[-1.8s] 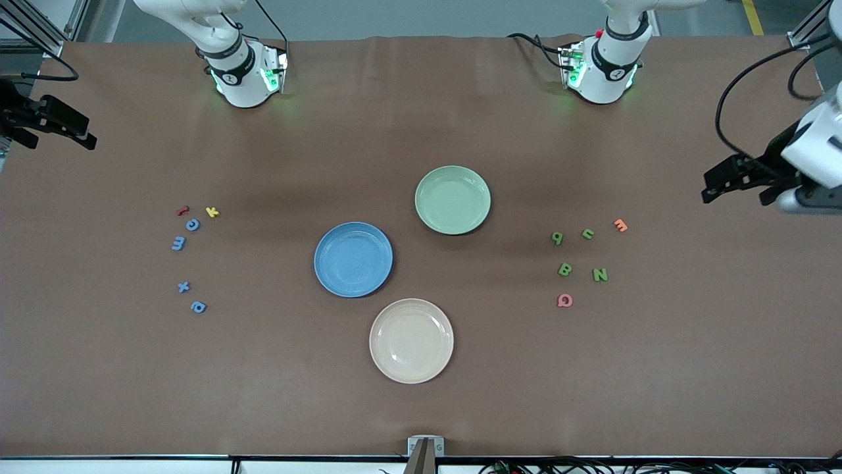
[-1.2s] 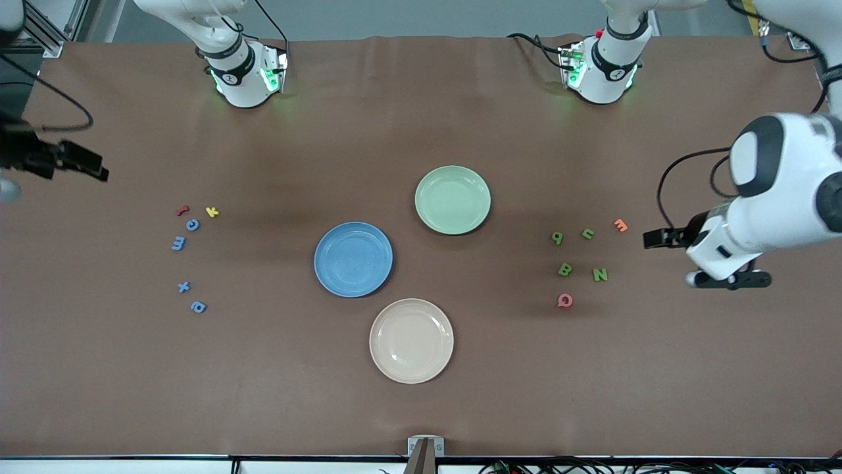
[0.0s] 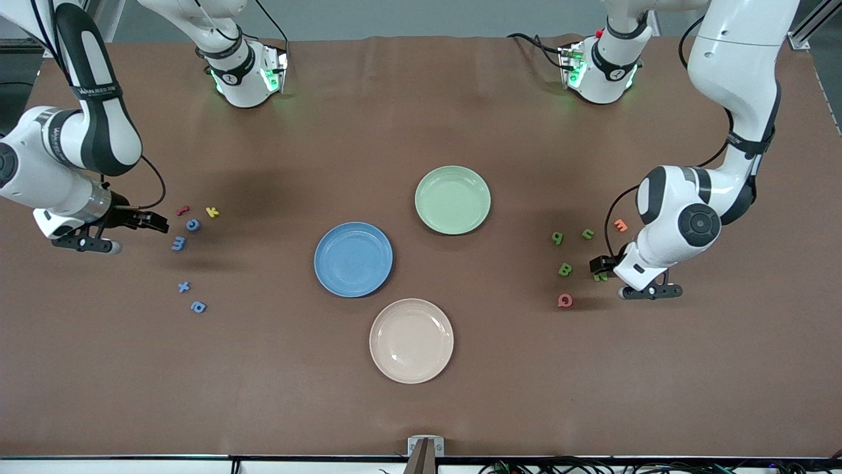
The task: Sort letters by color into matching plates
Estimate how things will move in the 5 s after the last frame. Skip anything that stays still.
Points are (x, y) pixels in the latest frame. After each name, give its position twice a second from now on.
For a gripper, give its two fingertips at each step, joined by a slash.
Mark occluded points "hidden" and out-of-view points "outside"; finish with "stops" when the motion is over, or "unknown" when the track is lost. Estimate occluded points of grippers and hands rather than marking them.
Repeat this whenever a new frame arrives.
robot's left gripper: (596, 272)/(631, 271) (588, 276)/(621, 275) (587, 278)/(617, 276) (593, 280)/(609, 279) (595, 281)/(606, 280) (594, 272)/(607, 271) (542, 229)/(556, 226) (486, 198)/(498, 196) (463, 189)/(474, 186) stops
robot's right gripper: (138, 226)/(167, 229) (155, 225)/(181, 228) (166, 228)/(191, 230) (173, 228)/(197, 230) (178, 227)/(201, 229) (184, 226)/(202, 227) (191, 226)/(203, 227) (234, 232)/(247, 235) (319, 243)/(331, 248) (343, 259)/(357, 266) (315, 258)/(345, 271)

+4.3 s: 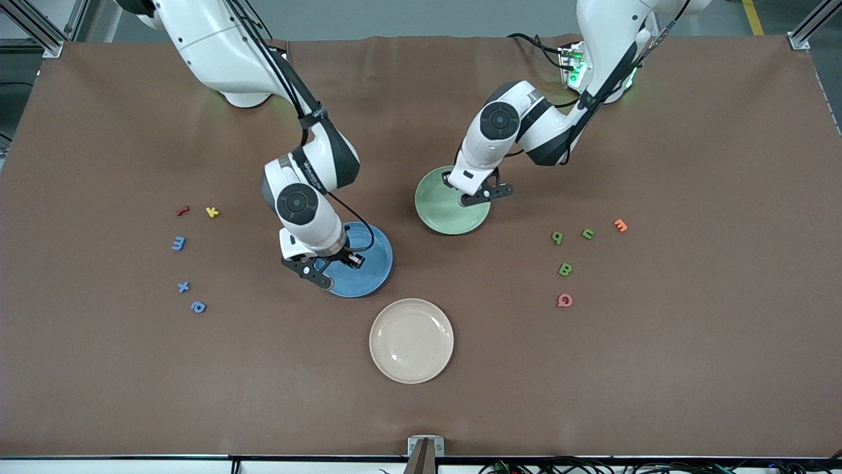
robot's left gripper: (456, 187)/(467, 184) (460, 185)/(471, 182) (453, 190)/(481, 184) (488, 215)/(521, 209) (537, 244)/(572, 240) (547, 256)/(581, 253) (552, 269)/(586, 265) (549, 269)/(580, 266) (556, 272)/(570, 271) (556, 272)/(570, 271) (525, 253)/(538, 251)
robot's right gripper: (342, 256)/(354, 263) (328, 256)/(355, 270) (267, 253)/(300, 263) (195, 238)/(228, 243) (155, 237)/(188, 240) (157, 242)/(188, 245) (161, 244)/(187, 247) (167, 245)/(185, 246) (173, 246)/(182, 247) (220, 250)/(229, 252) (300, 244)/(309, 249)

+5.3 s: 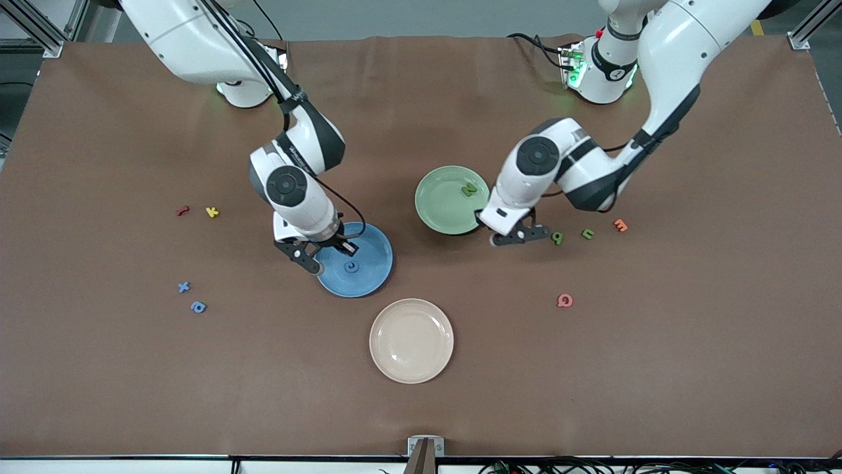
robot's left gripper: (489, 226)/(502, 224) (447, 187)/(460, 185) (444, 177)/(456, 175) (449, 177)/(455, 176) (449, 191)/(470, 186) (481, 212)/(514, 208) (517, 224)/(550, 223) (539, 231)/(573, 235) (538, 231)/(569, 236) (543, 235)/(572, 241) (546, 238)/(563, 242)
robot's right gripper: (340, 244)/(348, 250) (332, 247)/(355, 263) (259, 270)/(290, 282) (187, 282)/(212, 285) (165, 281)/(184, 282) (177, 283)/(195, 284) (178, 286)/(196, 287) (181, 288)/(192, 288) (204, 283)/(214, 285) (301, 263)/(311, 267) (336, 248)/(355, 260)

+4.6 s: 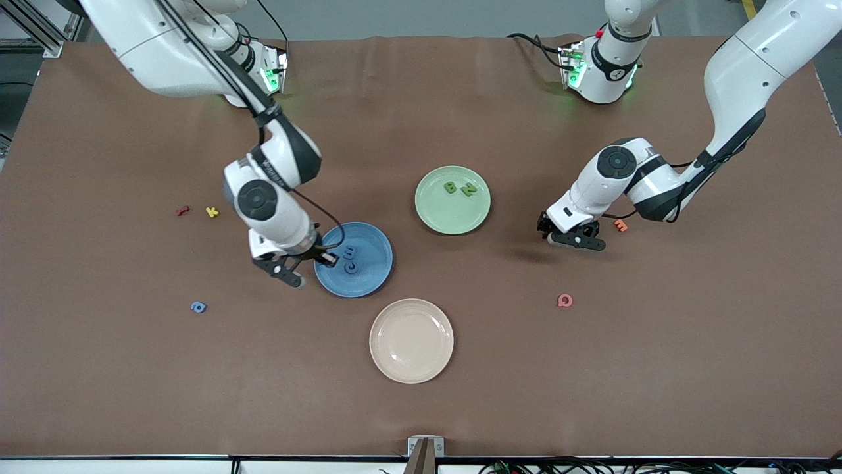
robot's left gripper: (544, 236)/(570, 241) (546, 238)/(562, 241) (547, 239)/(558, 241) (540, 239)/(550, 240) (523, 227)/(533, 228) (478, 211)/(488, 210) (456, 210)/(466, 209) (447, 208)/(465, 205) (447, 213)/(480, 208) (483, 218)/(516, 216) (524, 225)/(557, 226)
robot's right gripper: (319, 258)/(329, 263) (331, 248)/(354, 263) (259, 276)/(291, 287) (190, 294)/(223, 299) (194, 299)/(215, 301) (189, 303)/(210, 305) (192, 306)/(213, 308) (194, 308)/(207, 309) (236, 296)/(248, 299) (320, 262)/(331, 268) (334, 246)/(358, 262)

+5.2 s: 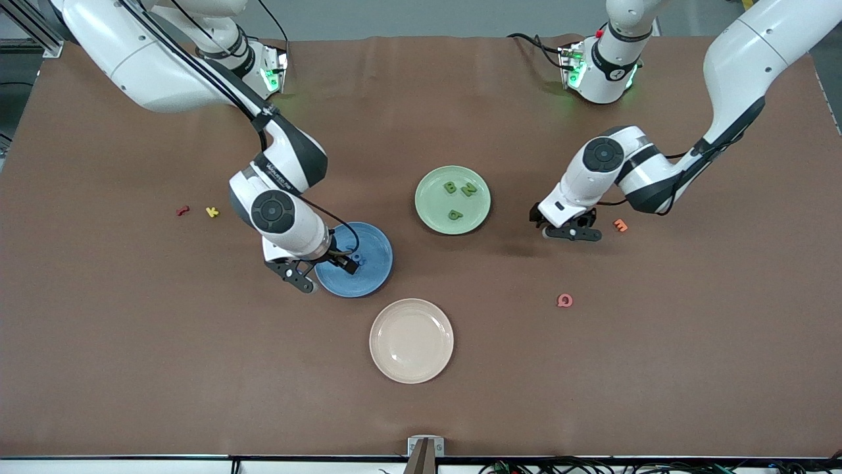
robot's left gripper: (538, 225)/(571, 228) (556, 227)/(589, 233) (567, 230)/(600, 237) (570, 229)/(602, 237) (576, 232)/(597, 237) (578, 233)/(592, 237) (579, 234)/(589, 237) (574, 235)/(584, 237) (556, 222)/(566, 224) (507, 201)/(517, 201) (467, 197)/(477, 196)
robot's right gripper: (322, 247)/(351, 265) (247, 252)/(286, 264) (132, 237)/(179, 240) (55, 203)/(109, 206) (34, 201)/(90, 205) (47, 187)/(96, 189) (41, 158)/(95, 160) (35, 157)/(90, 157) (24, 137)/(80, 137) (29, 126)/(84, 125) (26, 122)/(81, 121)

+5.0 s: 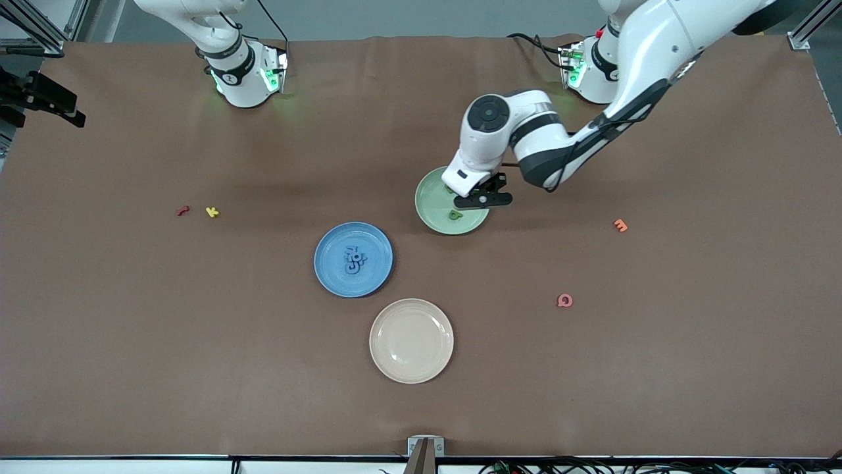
robot's left gripper: (468, 196)/(478, 196) (445, 198)/(455, 197) (436, 201)/(446, 200) (430, 201)/(440, 200) (421, 204)/(449, 200) (422, 218)/(455, 212) (444, 241)/(478, 234) (495, 241)/(531, 240) (578, 247)/(617, 246) (650, 223)/(693, 221) (717, 196)/(770, 196)

